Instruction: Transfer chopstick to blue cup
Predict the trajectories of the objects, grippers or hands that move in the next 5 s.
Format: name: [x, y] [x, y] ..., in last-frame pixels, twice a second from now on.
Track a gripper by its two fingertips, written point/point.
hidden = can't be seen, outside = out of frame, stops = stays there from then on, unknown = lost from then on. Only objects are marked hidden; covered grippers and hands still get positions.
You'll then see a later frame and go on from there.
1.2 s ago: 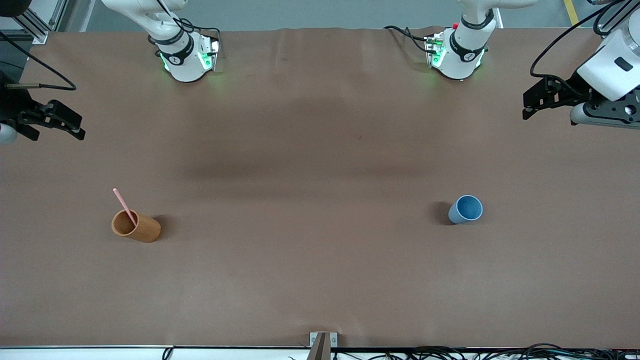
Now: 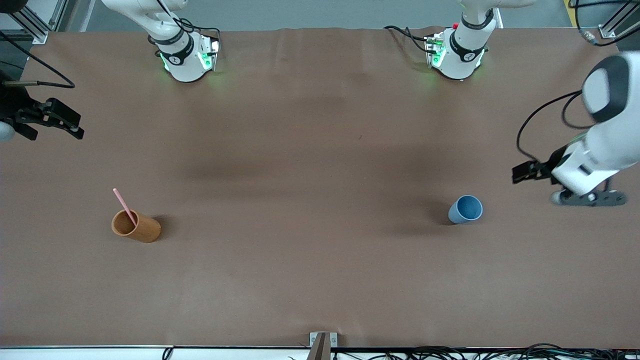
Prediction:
blue cup: [465, 209] [465, 209] [465, 209] [450, 207] [389, 197] [333, 185] [331, 193] stops
pink chopstick: [128, 212] [128, 212] [128, 212] [128, 212] [128, 212] [128, 212] [127, 214] [137, 206] [147, 198] [158, 190] [225, 182]
robot's left gripper: [513, 181]/[548, 182] [473, 205]/[500, 205] [465, 210]/[481, 210] [470, 213]/[471, 213] [400, 197]/[402, 197] [339, 182]/[341, 181] [340, 190]/[342, 189] [337, 189]/[339, 189] [334, 192]/[354, 185] [409, 182]/[444, 176] [502, 165]/[542, 167]
robot's right gripper: [38, 137]/[81, 136] [51, 152]/[91, 152] [87, 178]/[118, 179] [113, 186]/[129, 186] [113, 187]/[125, 188] [117, 190]/[124, 191] [115, 193]/[118, 194] [96, 187]/[99, 187] [78, 177]/[81, 177] [139, 163]/[143, 164] [219, 152]/[223, 153]

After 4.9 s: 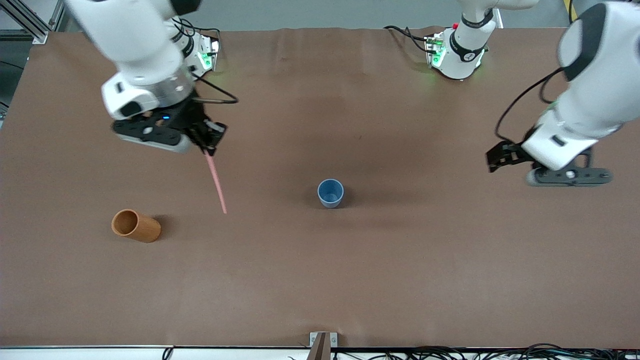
pink chopstick: [216, 182] [286, 178] [318, 168] [330, 172] stops
robot's left gripper: [493, 168]/[532, 169] [536, 131]/[579, 135] [531, 125]/[575, 130] stops
robot's right gripper: [210, 151]/[214, 152] [288, 149]/[291, 150] [322, 139]/[325, 140] [331, 143]/[334, 143] [328, 151]/[332, 151] [326, 152]/[333, 154] [291, 155]/[321, 164] [200, 160]/[237, 169] [82, 141]/[122, 146] [61, 124]/[102, 124] [43, 131]/[85, 130]

